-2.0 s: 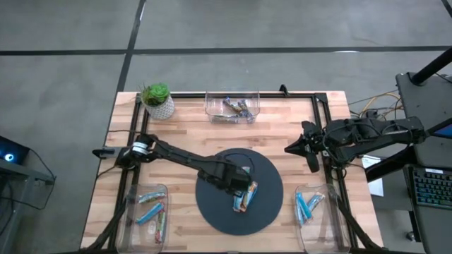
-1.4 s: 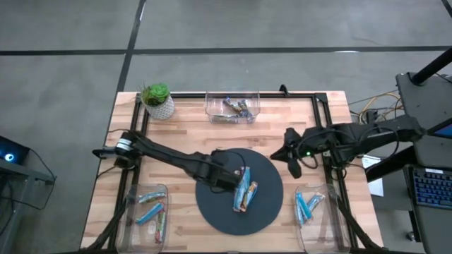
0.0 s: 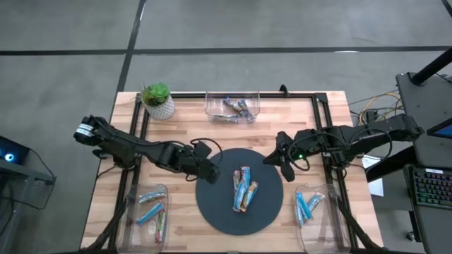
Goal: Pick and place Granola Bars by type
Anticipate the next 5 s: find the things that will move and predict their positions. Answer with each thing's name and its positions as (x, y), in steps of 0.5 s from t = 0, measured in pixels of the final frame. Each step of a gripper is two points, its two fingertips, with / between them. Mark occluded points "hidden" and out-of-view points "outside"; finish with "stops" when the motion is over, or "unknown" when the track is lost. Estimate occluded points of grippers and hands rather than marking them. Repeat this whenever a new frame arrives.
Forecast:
robot's left gripper: (210, 161)/(217, 167) (210, 160)/(218, 166) (210, 160)/(218, 166) (211, 159)/(217, 166) (213, 166)/(215, 169) (215, 168)/(215, 168) (216, 168)/(216, 168) (213, 166)/(214, 166) (208, 162)/(208, 162) (198, 160)/(198, 160) (198, 160)/(198, 160)

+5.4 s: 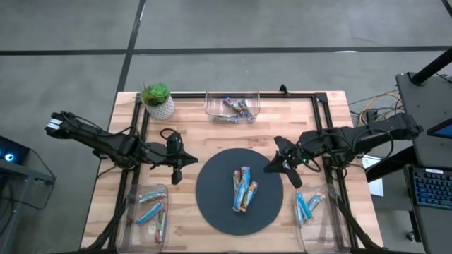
robot's right gripper: (263, 171)/(263, 170) (264, 174)/(262, 167) (271, 181)/(266, 170) (266, 185)/(260, 175) (263, 188)/(257, 177) (262, 190)/(255, 181) (261, 192)/(253, 185) (259, 193)/(251, 187) stops

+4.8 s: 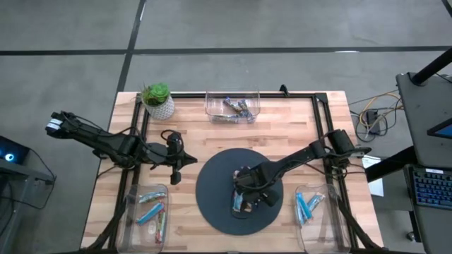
blue and tan granola bar: (250, 197) (251, 196) (250, 195) (256, 192) (267, 194) (279, 196) (293, 200) (310, 206) (323, 212) (323, 213) (323, 216)
robot's right gripper: (258, 195)/(251, 188) (257, 193)/(250, 186) (255, 190)/(253, 188) (261, 187)/(259, 186) (265, 183)/(264, 181) (282, 185)/(281, 183) (303, 205)/(303, 203) (317, 214)/(318, 212) (329, 220)/(330, 219) stops

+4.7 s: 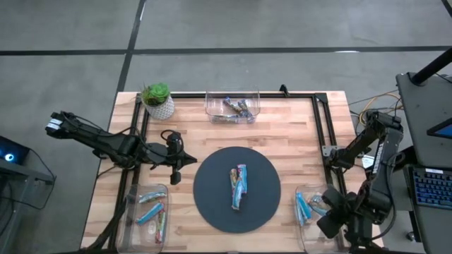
blue and tan granola bar: (323, 214) (323, 218) (323, 224) (323, 228) stops
robot's left gripper: (197, 160)/(197, 160) (197, 160)/(197, 160) (197, 160)/(197, 160) (198, 159)/(198, 159) (205, 153)/(206, 158) (221, 152)/(224, 162) (229, 153)/(232, 164) (230, 153)/(233, 165) (231, 152)/(234, 164) (234, 151)/(236, 164) (238, 150)/(239, 163)
robot's right gripper: (328, 221)/(330, 220) (330, 225)/(331, 224) (330, 228)/(332, 225) (328, 228)/(334, 221) (324, 227)/(331, 220) (319, 223)/(325, 216) (316, 221)/(320, 214) (302, 198)/(302, 198) (296, 177)/(296, 177) (294, 170)/(294, 170) (296, 168)/(296, 168)

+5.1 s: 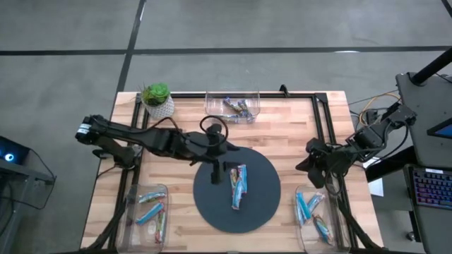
robot's left gripper: (239, 150)/(240, 163) (255, 168)/(253, 181) (254, 172)/(253, 185) (251, 169)/(253, 180) (247, 170)/(254, 176) (232, 171)/(242, 174) (236, 186)/(245, 187) (238, 191)/(248, 192) (233, 192)/(243, 193) stops
robot's right gripper: (296, 168)/(296, 168) (296, 168)/(296, 168) (297, 167)/(297, 167) (299, 166)/(299, 166) (299, 160)/(299, 160) (298, 156)/(298, 156) (298, 157)/(298, 156) (298, 157)/(298, 156) (295, 157)/(295, 157) (293, 158)/(293, 158) (291, 158)/(291, 158)

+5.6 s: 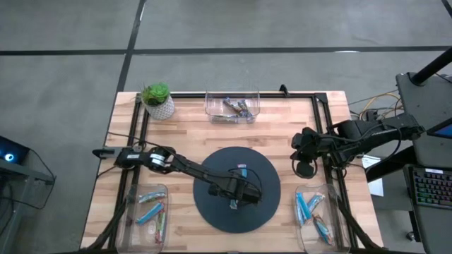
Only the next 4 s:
blue granola bar: (236, 193) (235, 193) (235, 194) (237, 195) (247, 191) (257, 171) (260, 161) (265, 164) (268, 167)
robot's left gripper: (230, 191)/(239, 193) (233, 193)/(238, 194) (235, 193)/(238, 194) (234, 195)/(238, 195) (246, 194)/(250, 195) (258, 169)/(261, 170) (265, 160)/(267, 163) (268, 166)/(270, 169) (270, 169)/(272, 173)
robot's right gripper: (291, 158)/(291, 158) (290, 158)/(290, 158) (290, 158)/(290, 158) (290, 158)/(290, 158) (290, 158)/(290, 158) (288, 156)/(288, 156) (289, 147)/(288, 145) (285, 163)/(279, 150) (284, 173)/(275, 159)

